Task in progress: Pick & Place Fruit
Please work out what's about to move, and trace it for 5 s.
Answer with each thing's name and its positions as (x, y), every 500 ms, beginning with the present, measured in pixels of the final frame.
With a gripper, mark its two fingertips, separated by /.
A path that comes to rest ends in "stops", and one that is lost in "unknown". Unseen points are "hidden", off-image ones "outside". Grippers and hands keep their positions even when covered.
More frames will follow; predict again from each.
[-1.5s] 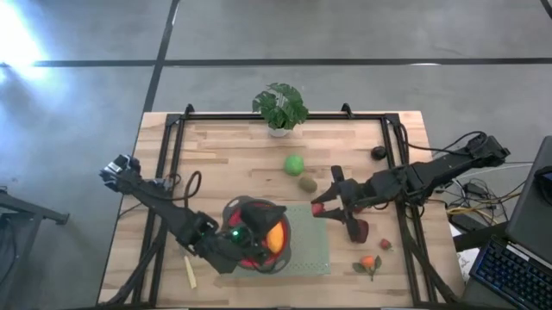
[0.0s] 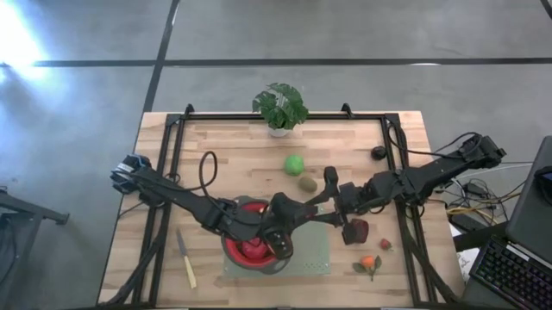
red strawberry: (312, 211) hidden hidden hidden (246, 216) (249, 212) (251, 211) (250, 211) (241, 231) stops
robot's left gripper: (317, 207)/(313, 215) (316, 209)/(314, 214) (304, 207)/(303, 212) (265, 200)/(265, 210) (249, 213)/(248, 223) (246, 222)/(245, 232) (247, 222)/(245, 232) (247, 219)/(244, 235) (242, 200)/(239, 217) (227, 182)/(225, 200) (223, 179)/(221, 198)
robot's right gripper: (306, 217)/(304, 207) (306, 217)/(303, 206) (317, 215)/(312, 199) (333, 173)/(339, 160) (335, 170)/(340, 159) (335, 170)/(340, 160) (335, 169)/(339, 161) (335, 169)/(339, 162) (344, 170)/(348, 164) (357, 175)/(364, 169) (356, 185)/(365, 179)

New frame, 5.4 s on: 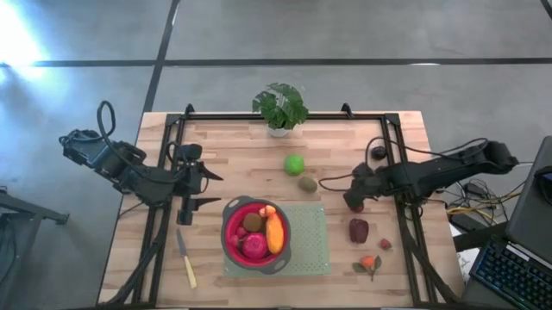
small orange-pink fruit: hidden hidden hidden hidden hidden hidden (332, 201) (327, 205) (318, 211) (309, 213) (302, 213)
robot's left gripper: (223, 179)/(221, 198) (223, 179)/(221, 198) (223, 179)/(221, 198) (223, 179)/(222, 198) (223, 180)/(222, 198) (230, 183)/(229, 201) (267, 189)/(265, 205) (298, 197)/(296, 207) (301, 201)/(300, 209) (303, 206)/(301, 215) (302, 212)/(300, 218)
robot's right gripper: (350, 192)/(359, 186) (349, 199)/(359, 191) (348, 200)/(356, 194) (348, 195)/(352, 192) (343, 189)/(346, 186) (327, 183)/(328, 178) (326, 200)/(324, 194) (329, 213)/(326, 205) (316, 218)/(313, 210) (298, 222)/(296, 214) (295, 218)/(293, 211)

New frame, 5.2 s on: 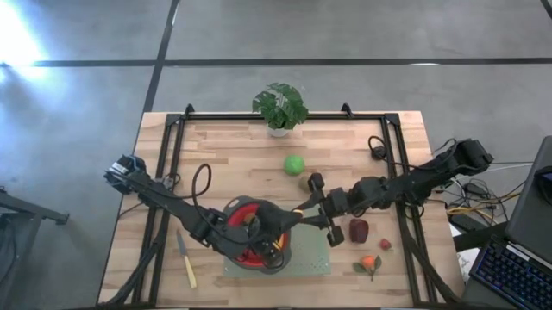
small orange-pink fruit: (298, 214) (297, 214) (263, 203) (242, 208) (241, 220) stops
robot's left gripper: (301, 213)/(300, 217) (300, 213)/(299, 216) (265, 197)/(266, 204) (244, 204)/(244, 211) (243, 219)/(242, 226) (244, 220)/(243, 227) (242, 216)/(241, 229) (242, 210)/(239, 224) (229, 175)/(229, 190) (215, 161)/(218, 176) (216, 161)/(219, 176)
robot's right gripper: (295, 219)/(293, 212) (297, 223)/(293, 212) (315, 201)/(314, 186) (323, 188)/(325, 175) (323, 188)/(324, 178) (323, 189)/(324, 177) (323, 189)/(324, 178) (330, 188)/(333, 179) (354, 201)/(358, 195) (372, 231)/(377, 226) (383, 245)/(390, 237)

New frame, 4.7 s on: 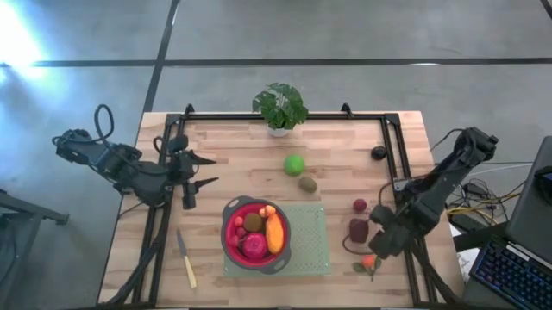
red strawberry with green leaves: hidden hidden hidden hidden hidden hidden hidden hidden (333, 224) (318, 229) (307, 230)
robot's left gripper: (217, 162)/(219, 177) (216, 161)/(219, 176) (218, 164)/(220, 178) (219, 165)/(222, 179) (219, 165)/(222, 179) (219, 165)/(222, 179) (220, 165)/(223, 180) (238, 173)/(238, 187) (274, 198)/(274, 208) (287, 208)/(287, 216) (289, 211)/(290, 221)
robot's right gripper: (381, 240)/(386, 235) (383, 246)/(391, 237) (383, 247)/(392, 237) (381, 249)/(389, 240) (384, 246)/(389, 241) (391, 237)/(396, 232) (363, 212)/(366, 206) (346, 209)/(347, 199) (332, 229)/(331, 218) (318, 234)/(317, 223) (307, 235)/(305, 224)

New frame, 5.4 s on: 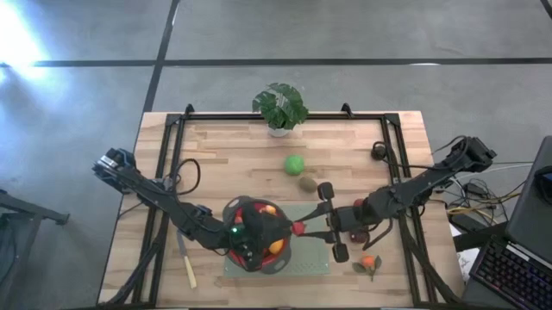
red strawberry with green leaves: (298, 228) (293, 228) (292, 226) (292, 226) (292, 226) (292, 226) (291, 227) (294, 229) (311, 239) (318, 240) (322, 239)
robot's left gripper: (293, 222)/(292, 232) (294, 222)/(294, 230) (295, 219)/(296, 227) (296, 224)/(296, 229) (296, 224)/(296, 228) (296, 224)/(296, 229) (295, 220)/(296, 227) (294, 214)/(296, 223) (293, 207)/(294, 215) (242, 189)/(247, 198) (219, 184)/(222, 196)
robot's right gripper: (299, 233)/(297, 223) (294, 232)/(292, 223) (294, 232)/(291, 222) (293, 231)/(291, 222) (294, 233)/(290, 219) (295, 235)/(292, 226) (296, 237)/(292, 228) (296, 237)/(293, 229) (297, 241)/(295, 235) (329, 199)/(329, 199) (332, 235)/(332, 234)

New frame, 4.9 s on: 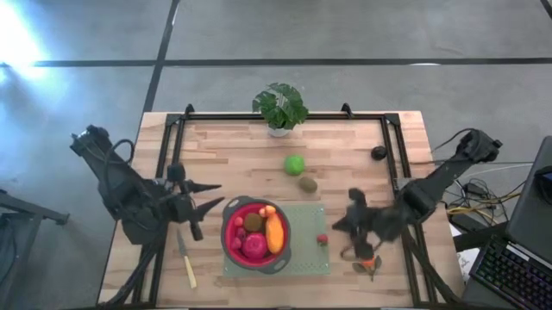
red strawberry with green leaves: (322, 239) hidden hidden hidden hidden hidden (305, 235) (284, 228) (272, 231) (279, 219) (279, 216)
robot's right gripper: (333, 229)/(333, 228) (324, 247)/(324, 237) (320, 252)/(320, 235) (320, 248)/(320, 238) (321, 246)/(321, 236) (317, 251)/(316, 239) (300, 243)/(297, 231) (278, 234)/(276, 222) (269, 240)/(266, 227) (274, 239)/(270, 221) (310, 220)/(310, 207)

